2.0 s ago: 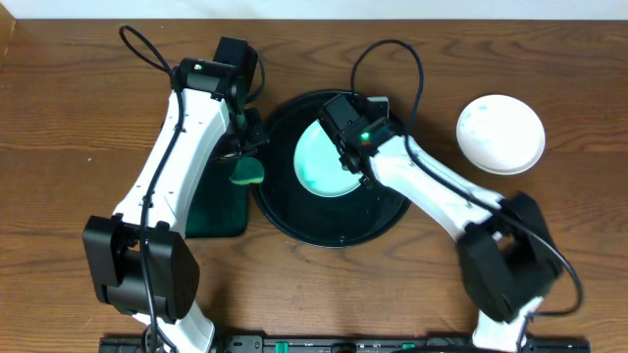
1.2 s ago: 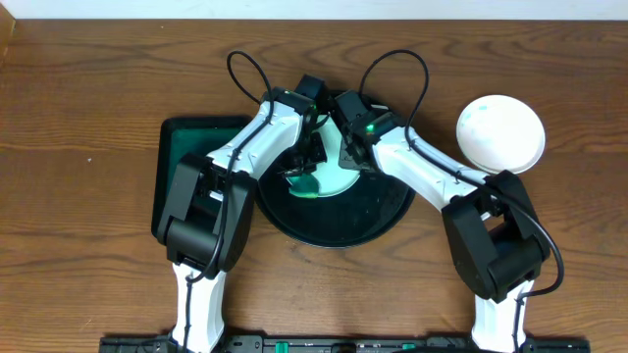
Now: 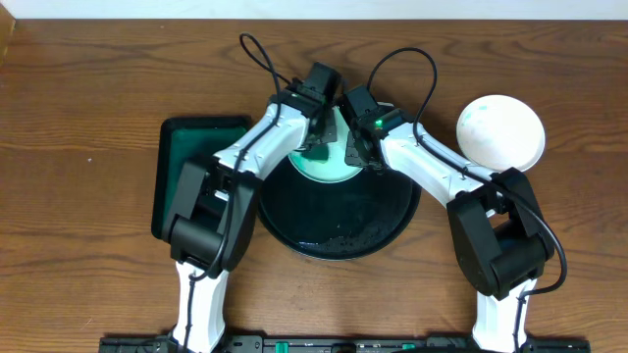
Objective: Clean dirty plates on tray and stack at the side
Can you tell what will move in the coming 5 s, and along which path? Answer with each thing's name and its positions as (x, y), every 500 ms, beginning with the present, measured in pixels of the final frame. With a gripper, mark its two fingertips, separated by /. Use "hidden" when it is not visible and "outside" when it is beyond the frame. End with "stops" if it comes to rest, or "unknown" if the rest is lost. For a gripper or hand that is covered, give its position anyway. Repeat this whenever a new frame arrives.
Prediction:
mint green plate: (328, 143) (326, 143) (324, 145) (325, 146) (324, 146) (318, 145) (330, 137) (342, 112) (343, 118) (352, 121) (374, 119)
green sponge: (315, 148) (301, 149) (266, 134) (224, 159) (222, 163) stops
robot's left gripper: (314, 133)/(316, 133) (298, 134)/(300, 134) (259, 111)/(261, 111) (218, 141)/(221, 140) (217, 145)/(220, 144) stops
robot's right gripper: (368, 156)/(368, 156) (367, 156)/(367, 156) (367, 154)/(367, 154) (368, 122)/(377, 119) (349, 136)/(370, 140) (356, 140)/(356, 140) (365, 142)/(365, 142) (386, 97)/(386, 97) (377, 96)/(377, 96) (370, 101)/(370, 101) (375, 96)/(375, 96)

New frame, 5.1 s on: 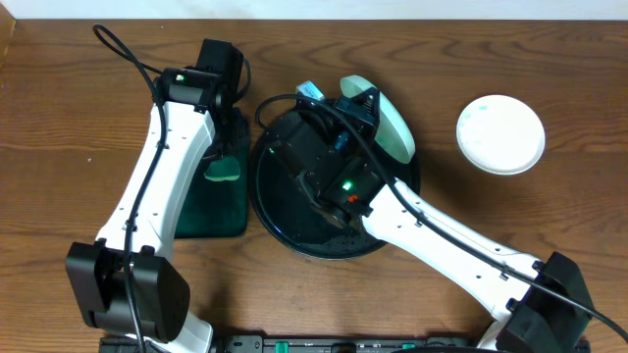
mint green plate: (378, 119) (374, 117) (378, 115) (376, 108) (366, 104) (355, 104) (335, 122) (364, 135) (452, 131) (503, 130) (501, 133)
robot's right gripper: (375, 92)/(375, 92) (364, 90)/(364, 90) (366, 89)/(366, 89) (369, 84)/(369, 84) (364, 83)/(364, 83) (374, 81)/(374, 81) (361, 121)/(361, 121) (401, 124)/(401, 124) (510, 137)/(510, 137) (561, 161)/(561, 161) (527, 146)/(541, 160)

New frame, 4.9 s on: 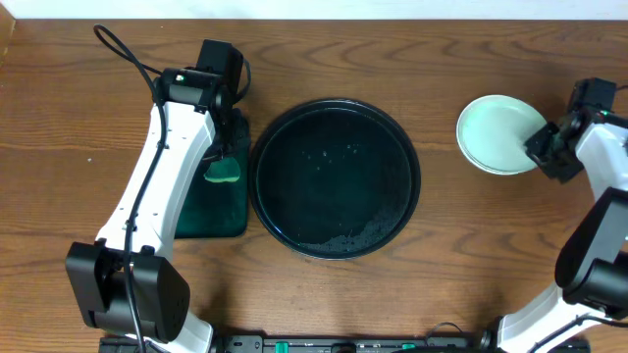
green sponge: (223, 167) (215, 165) (200, 177) (211, 182) (209, 176) stops
robot's left gripper: (219, 149)/(221, 148) (218, 146)/(221, 145) (196, 164)/(198, 163) (195, 172)/(220, 165) (181, 149)/(218, 138) (170, 173)/(219, 170) (114, 267)/(166, 258) (87, 308)/(137, 293) (88, 310)/(139, 295) (105, 307)/(154, 297) (87, 277)/(143, 270)
robot's right gripper: (536, 156)/(545, 165) (505, 144)/(521, 156) (482, 123)/(508, 132) (445, 131)/(475, 133) (432, 136)/(487, 127) (468, 138)/(536, 125) (469, 158)/(534, 145) stops

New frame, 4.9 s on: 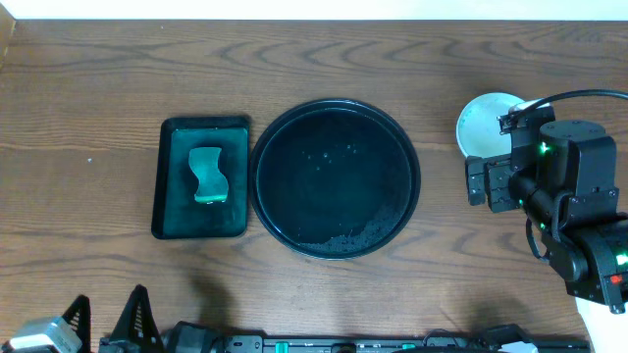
robot's left gripper: (89, 286)/(144, 278) (83, 225)/(140, 214) (123, 193)/(174, 189) (144, 189)/(188, 183) (148, 196)/(189, 187) (161, 206)/(200, 197) stops
robot's right gripper: (470, 159)/(536, 147) (470, 159)/(536, 147) (470, 159)/(536, 147) (470, 159)/(536, 147) (470, 159)/(536, 147) (470, 159)/(536, 147) (470, 160)/(536, 147) (470, 160)/(536, 147) (470, 160)/(536, 147) (473, 161)/(539, 148) (514, 197)/(595, 188)

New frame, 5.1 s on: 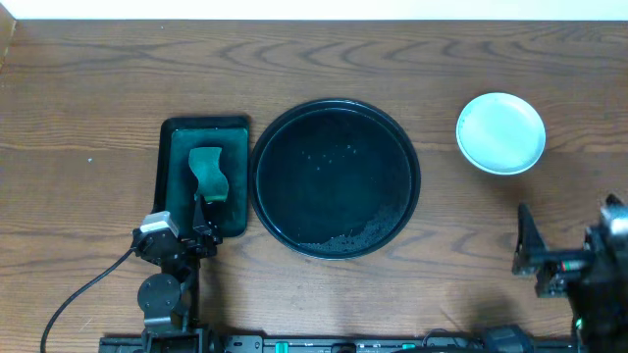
robot's right gripper: (520, 203)/(603, 196) (487, 186)/(551, 182) (468, 191)/(524, 185) (449, 203)/(500, 199) stops

